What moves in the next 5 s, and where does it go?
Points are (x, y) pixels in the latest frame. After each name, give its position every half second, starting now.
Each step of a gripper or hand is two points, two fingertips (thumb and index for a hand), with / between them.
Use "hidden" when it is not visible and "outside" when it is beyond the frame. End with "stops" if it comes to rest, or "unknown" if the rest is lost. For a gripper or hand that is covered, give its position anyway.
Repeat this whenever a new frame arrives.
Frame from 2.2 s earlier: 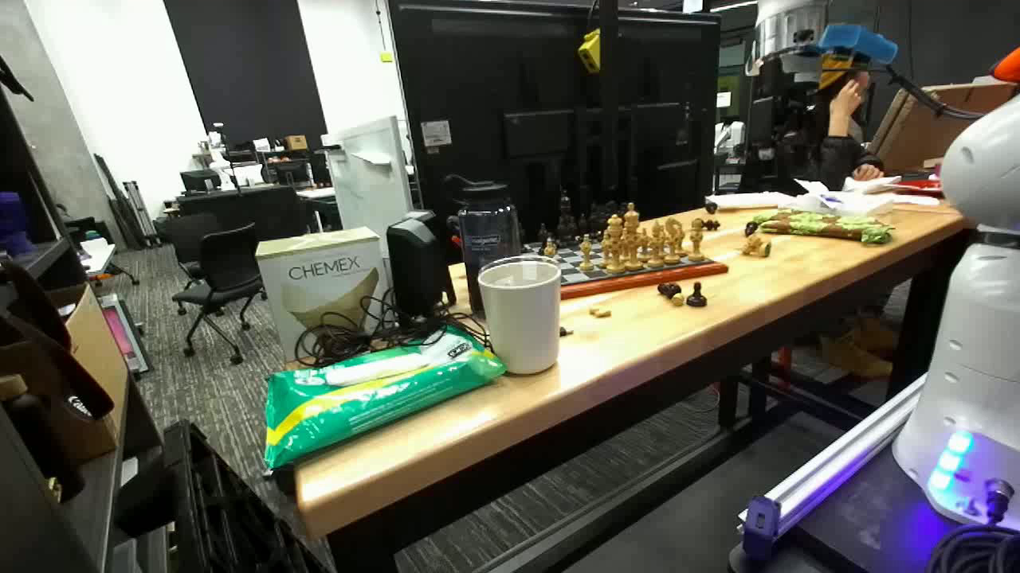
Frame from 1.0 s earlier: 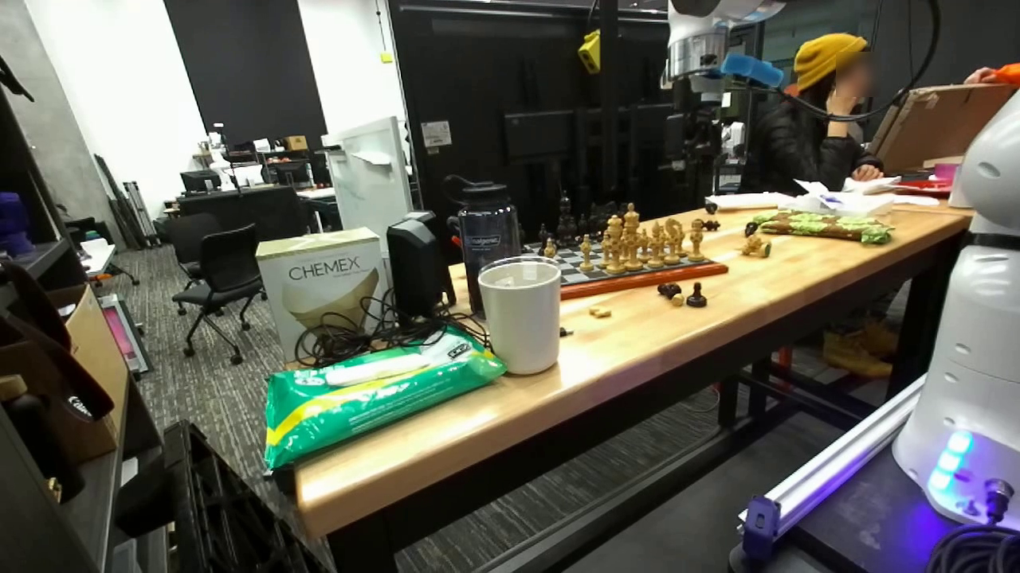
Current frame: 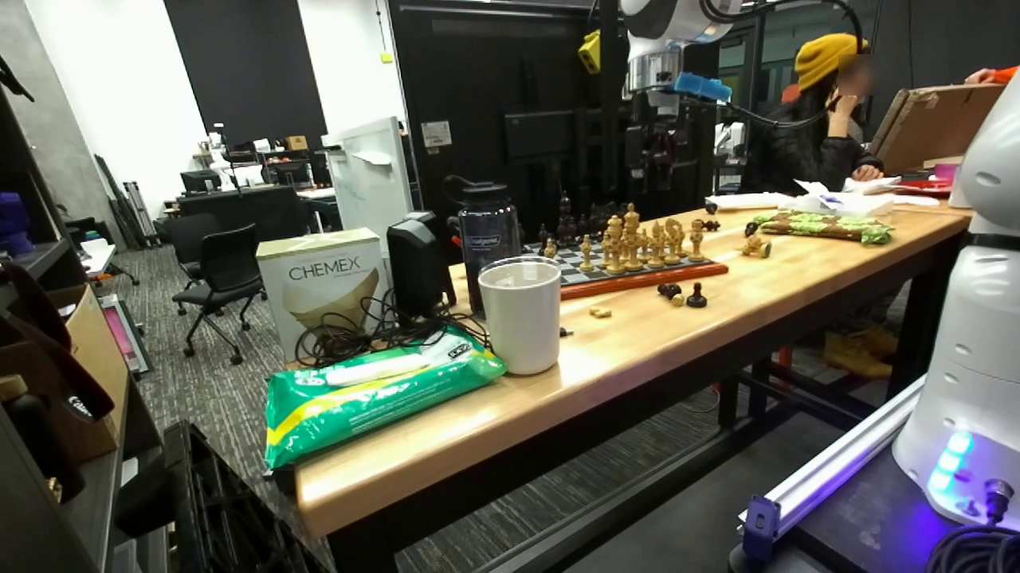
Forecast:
gripper: (663, 191)/(642, 194) (635, 193)/(615, 193) (605, 207)/(585, 207) (586, 217)/(561, 220) (586, 221)/(558, 228) (586, 224)/(557, 230) (585, 236)/(554, 242) (583, 239)/(551, 245) (586, 241)/(553, 247) stops

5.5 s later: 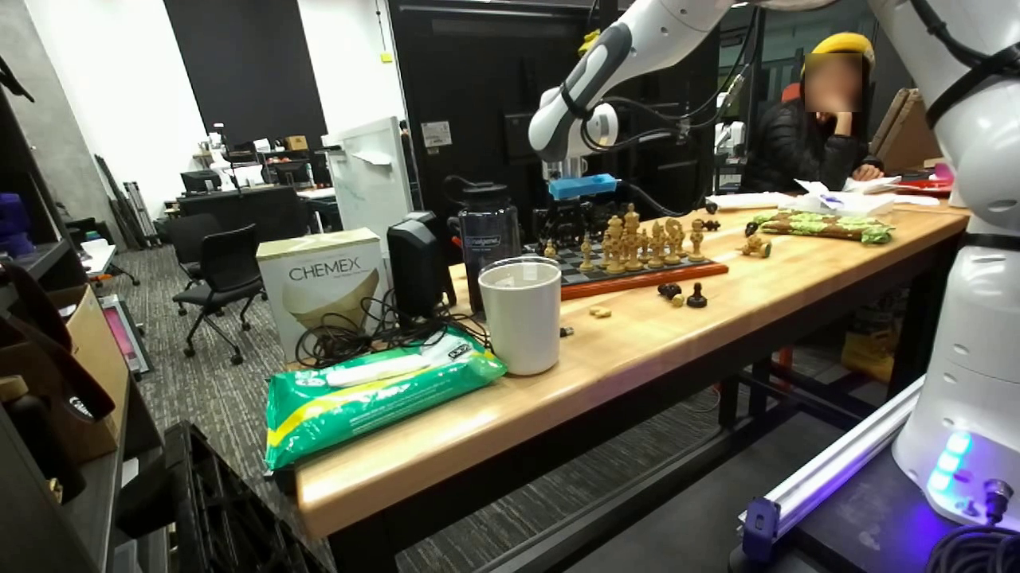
gripper: (581, 247)/(550, 254) (569, 249)/(556, 251) (565, 250)/(558, 251) (564, 249)/(557, 250) (561, 249)/(555, 250) (559, 248)/(553, 249) (556, 242)/(550, 244) (559, 234)/(552, 236) (560, 224)/(554, 227) (561, 215)/(554, 217) (563, 212)/(557, 214)

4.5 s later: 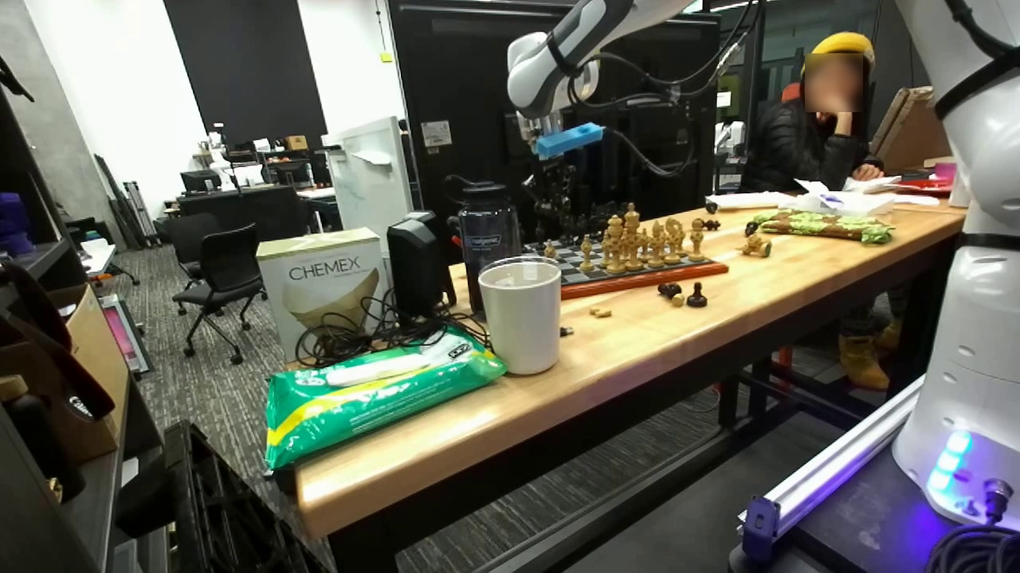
gripper: (561, 215)/(554, 218) (563, 212)/(556, 214) (586, 218)/(580, 220) (617, 225)/(613, 226) (623, 226)/(621, 226) (613, 235)/(612, 236) (606, 238)/(606, 239) (598, 231)/(598, 234) (586, 228)/(588, 230) (586, 228)/(588, 230) (592, 229)/(597, 231)

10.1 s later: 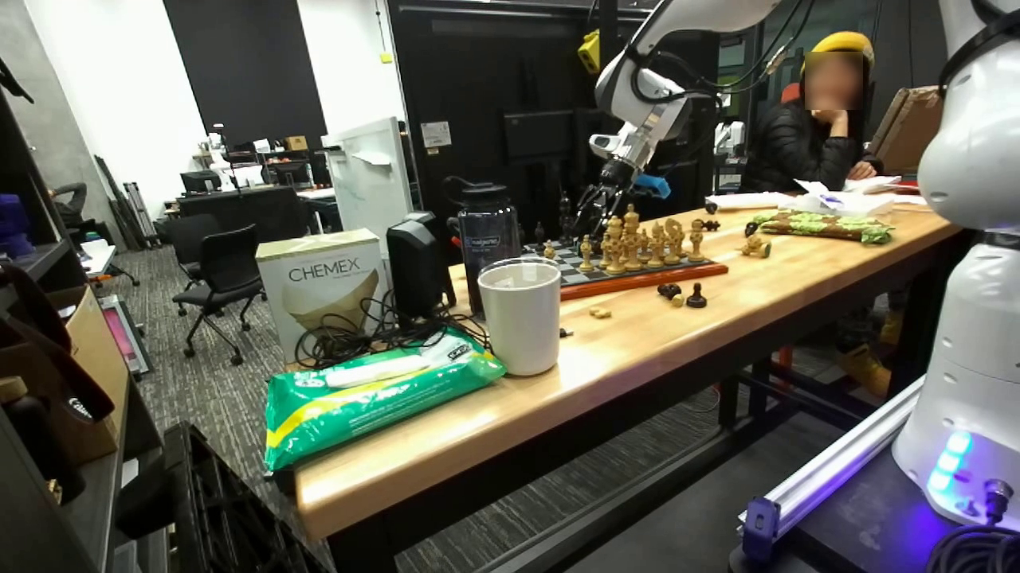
gripper: (578, 230)/(597, 237) (580, 237)/(600, 244) (581, 242)/(601, 249) (581, 246)/(600, 253) (583, 252)/(590, 255) (579, 249)/(584, 251) (580, 248)/(586, 249) (587, 243)/(592, 244) (596, 242)/(601, 242) stops

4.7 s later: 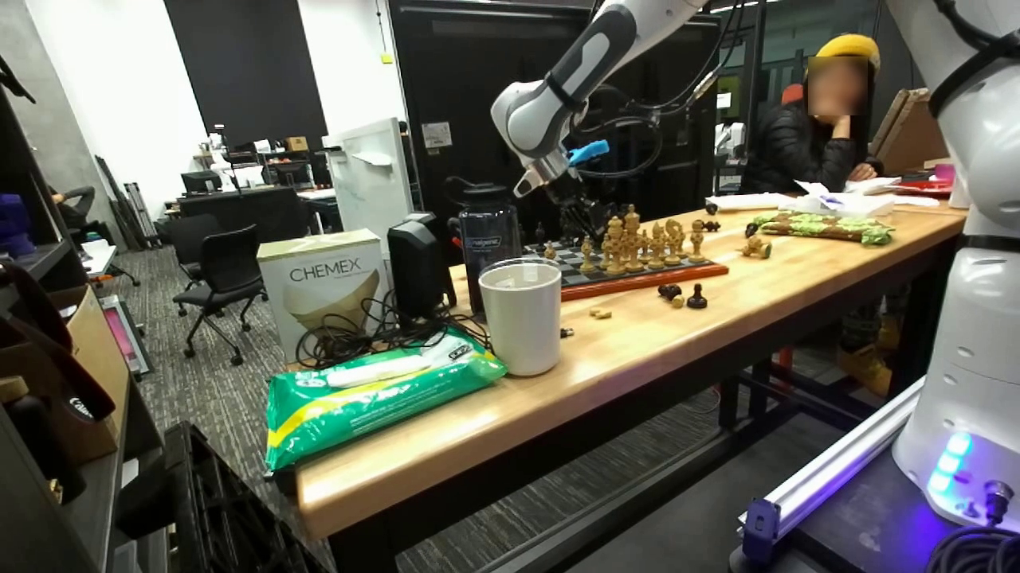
hand on the left: (837, 116)/(832, 100) (837, 116)/(832, 100) (844, 112)/(838, 99) (852, 106)/(848, 95) (863, 99)/(868, 89) stops
gripper: (601, 242)/(606, 242) (601, 239)/(606, 240) (604, 237)/(609, 238) (608, 240)/(613, 241) (603, 238)/(615, 241) (591, 234)/(611, 239) (581, 228)/(600, 233) (572, 217)/(590, 220) stops

